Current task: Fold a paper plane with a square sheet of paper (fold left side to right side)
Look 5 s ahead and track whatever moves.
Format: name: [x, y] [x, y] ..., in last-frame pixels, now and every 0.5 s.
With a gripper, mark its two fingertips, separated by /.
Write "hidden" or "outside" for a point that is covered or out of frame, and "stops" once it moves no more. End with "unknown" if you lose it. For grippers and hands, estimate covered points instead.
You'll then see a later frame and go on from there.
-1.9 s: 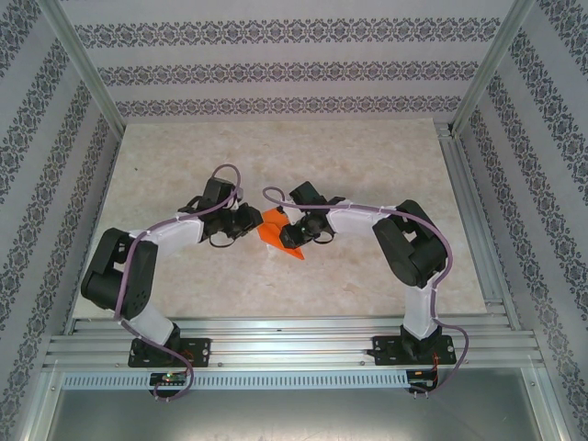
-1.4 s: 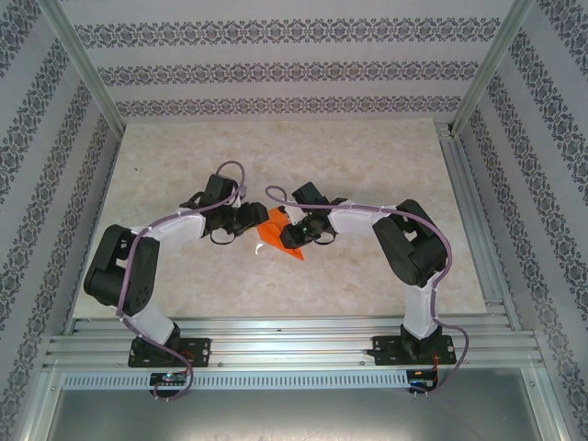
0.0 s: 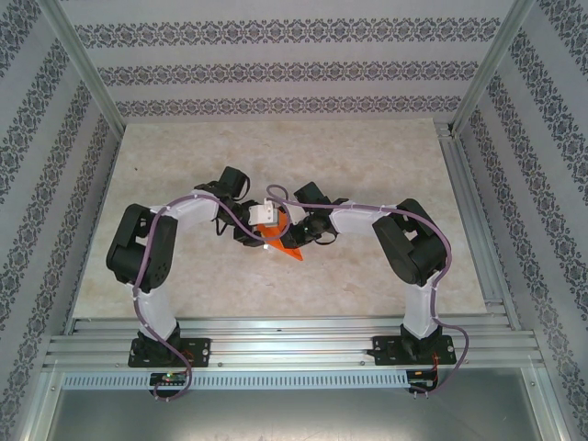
robot's left gripper: [265, 223]/[265, 241] [270, 222]/[269, 238] [270, 229]/[270, 231] [270, 231]/[270, 231] [270, 232]/[270, 232] [270, 230]/[270, 230] [272, 224]/[272, 224] [272, 227]/[272, 227] stops
robot's right gripper: [282, 244]/[285, 243] [282, 244]/[285, 243] [280, 245]/[285, 243] [290, 229]/[295, 228] [292, 239]/[295, 238] [288, 240]/[290, 239] [285, 242]/[287, 241] [285, 241]/[290, 240] [280, 239]/[288, 238] [276, 242]/[285, 240] [278, 243]/[282, 242]

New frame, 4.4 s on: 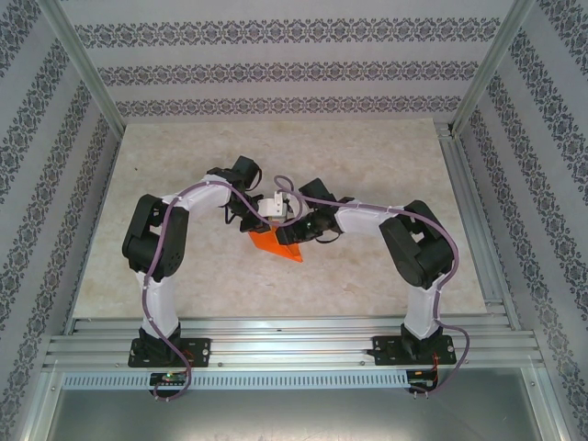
robot's left gripper: [271, 230]/[271, 231] [272, 231]/[272, 231] [265, 213]/[267, 225] [250, 225]/[255, 225] [258, 233]/[259, 233] stops

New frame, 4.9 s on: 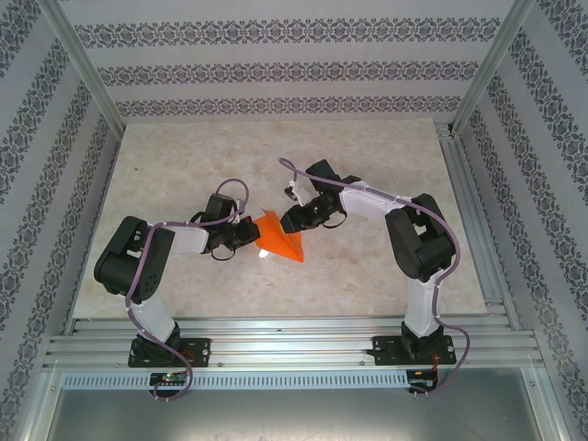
robot's right gripper: [281, 231]/[289, 230] [280, 229]/[287, 228] [276, 231]/[284, 229] [268, 242]/[278, 235] [265, 241]/[277, 233] [267, 243]/[279, 234] [270, 247]/[281, 238] [271, 240]/[275, 236] [276, 232]/[277, 232] [277, 238]/[278, 238] [277, 238]/[279, 237]

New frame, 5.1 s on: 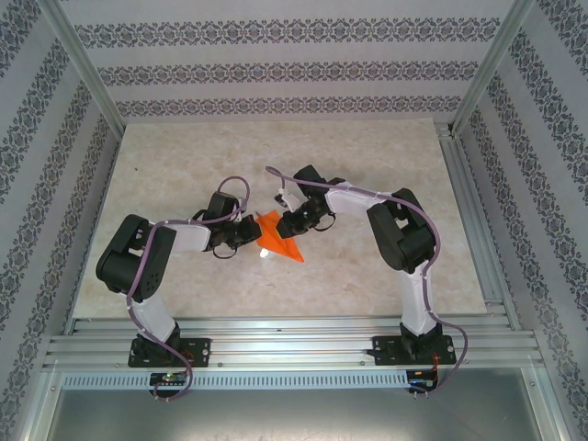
robot's left gripper: [260, 235]/[261, 234] [260, 234]/[261, 234] [260, 235]/[261, 234] [260, 234]/[261, 234] [260, 235]/[261, 234] [261, 234]/[261, 234] [269, 219]/[269, 219] [276, 226]/[276, 226] stops

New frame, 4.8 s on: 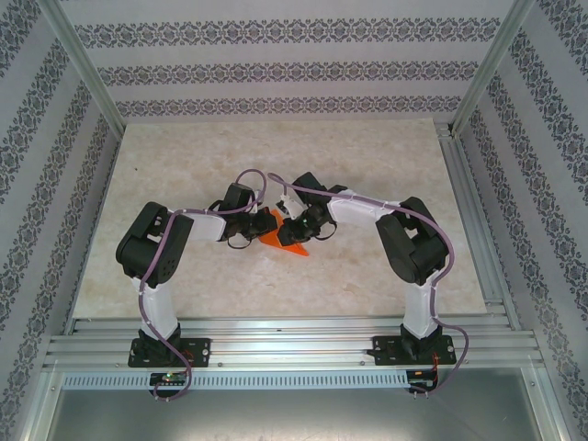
robot's left gripper: [277, 227]/[277, 227] [276, 227]/[277, 227] [276, 227]/[277, 227] [276, 227]/[277, 227] [276, 227]/[276, 227] [271, 213]/[272, 212] [283, 237]/[284, 237] stops
robot's right gripper: [280, 245]/[283, 244] [288, 248]/[291, 247] [289, 246]/[293, 245] [294, 248]/[297, 246] [295, 247]/[298, 246] [295, 248]/[298, 247] [295, 248]/[298, 247] [295, 248]/[298, 247] [295, 248]/[297, 247] [293, 241]/[295, 240] [288, 251]/[290, 250]

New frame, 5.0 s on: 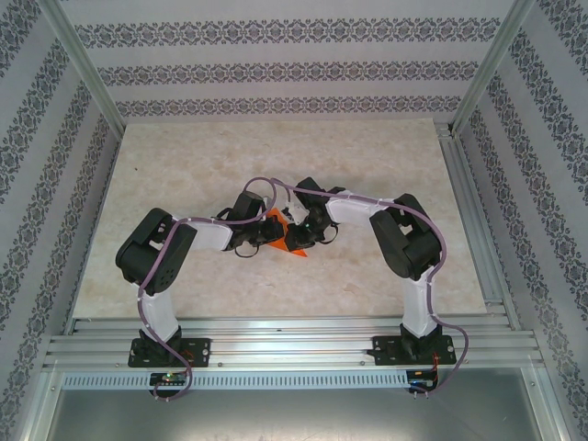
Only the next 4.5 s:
robot's left gripper: [282, 234]/[282, 233] [283, 233]/[283, 233] [283, 233]/[283, 233] [283, 233]/[283, 233] [283, 233]/[283, 233] [288, 225]/[288, 225] [293, 239]/[293, 239] [289, 236]/[289, 236] [273, 225]/[275, 224] [261, 212]/[264, 211]
robot's right gripper: [288, 251]/[290, 250] [294, 250]/[296, 250] [302, 255]/[304, 255] [292, 243]/[294, 243] [295, 251]/[296, 251] stops

